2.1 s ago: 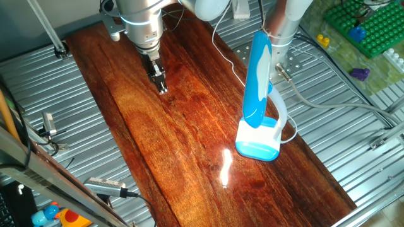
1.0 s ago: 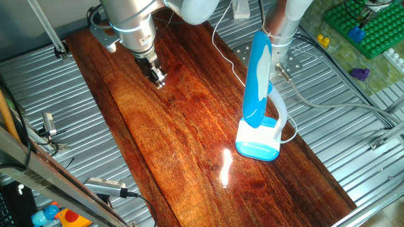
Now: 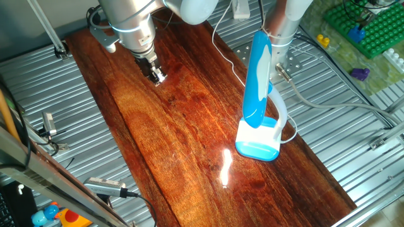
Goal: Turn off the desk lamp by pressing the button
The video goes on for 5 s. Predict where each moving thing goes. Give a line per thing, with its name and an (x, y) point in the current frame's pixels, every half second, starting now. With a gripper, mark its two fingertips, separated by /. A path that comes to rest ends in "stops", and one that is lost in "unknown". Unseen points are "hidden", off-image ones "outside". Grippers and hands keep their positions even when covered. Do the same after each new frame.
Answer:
right gripper: (357, 28)/(360, 30) (353, 27)/(357, 29) (350, 27)/(354, 28) (343, 30)/(347, 31) (333, 38)/(338, 41) (328, 46)/(335, 50) (326, 44)/(333, 49) (324, 43)/(331, 49) (322, 42)/(330, 49) stops

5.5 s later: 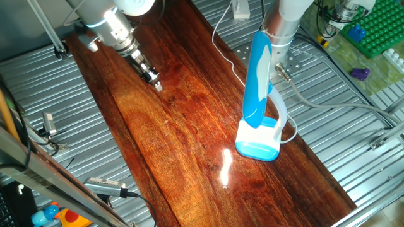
yellow toy block: (323, 41) (323, 41) (323, 41) (323, 42) (323, 42) (323, 42) (324, 42) (332, 39) (346, 33) (359, 28) (363, 26)
left gripper: (158, 91)/(161, 89) (158, 91)/(161, 89) (158, 91)/(161, 89) (158, 91)/(161, 89) (158, 91)/(161, 89) (162, 94)/(165, 92) (176, 100)/(178, 98) (187, 109)/(190, 107) (195, 119)/(197, 117) (204, 126)/(206, 124) (208, 128)/(211, 125)
right gripper: (319, 39)/(327, 47) (319, 39)/(327, 46) (319, 38)/(326, 46) (319, 40)/(325, 46) (320, 41)/(325, 45) (320, 41)/(324, 45) (321, 40)/(326, 44) (329, 36)/(333, 40) (343, 31)/(348, 35) (357, 26)/(361, 30) (361, 25)/(365, 28)

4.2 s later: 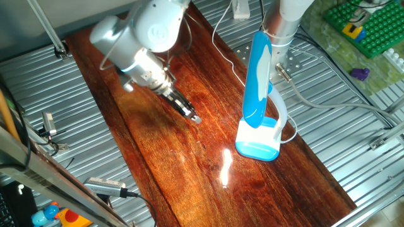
yellow toy block: (352, 31) (364, 26) (363, 26) (363, 26) (364, 26) (369, 22) (367, 19) (362, 20) (362, 22) (363, 23) (361, 17)
left gripper: (198, 123)/(201, 121) (208, 128)/(210, 125) (209, 128)/(211, 125) stops
right gripper: (350, 28)/(354, 33) (361, 25)/(365, 28) (361, 25)/(365, 28) (361, 25)/(365, 28) (362, 24)/(366, 28) (366, 20)/(370, 24) (363, 17)/(368, 21) (359, 18)/(364, 22) (359, 20)/(364, 24) (360, 21)/(365, 24) (358, 15)/(362, 18)

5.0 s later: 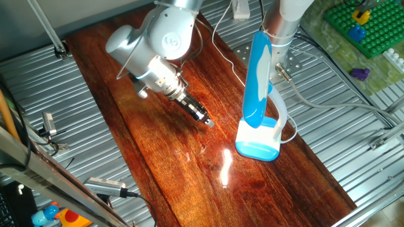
yellow toy block: (361, 17) (360, 16) (358, 16) (355, 16) (353, 19) (352, 19) (351, 19) (351, 19) (353, 21) stops
left gripper: (211, 127)/(214, 124) (211, 127)/(213, 124) (213, 127)/(215, 124) (215, 127)/(217, 125) (229, 131)/(232, 128) (242, 132)/(244, 130) (244, 133)/(246, 130) (246, 133)/(248, 131) (246, 133)/(248, 131) (239, 130)/(242, 128) (232, 127)/(235, 125)
right gripper: (358, 15)/(362, 18) (356, 13)/(361, 17) (355, 14)/(359, 18) (353, 15)/(357, 18) (351, 17)/(355, 21) (349, 17)/(353, 21) (348, 17)/(353, 21) (348, 17)/(353, 21) (350, 19)/(354, 23) stops

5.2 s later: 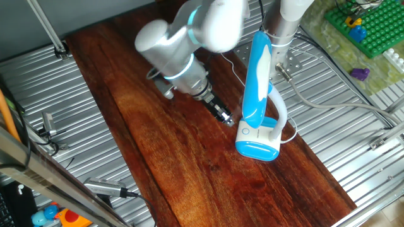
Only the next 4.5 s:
left gripper: (230, 126)/(233, 124) (215, 124)/(220, 121) (209, 125)/(213, 122) (208, 127)/(211, 124) (207, 127)/(211, 124) (207, 127)/(211, 124) (207, 127)/(212, 124) (207, 127)/(212, 124) (194, 123)/(199, 119) (179, 119)/(184, 115)

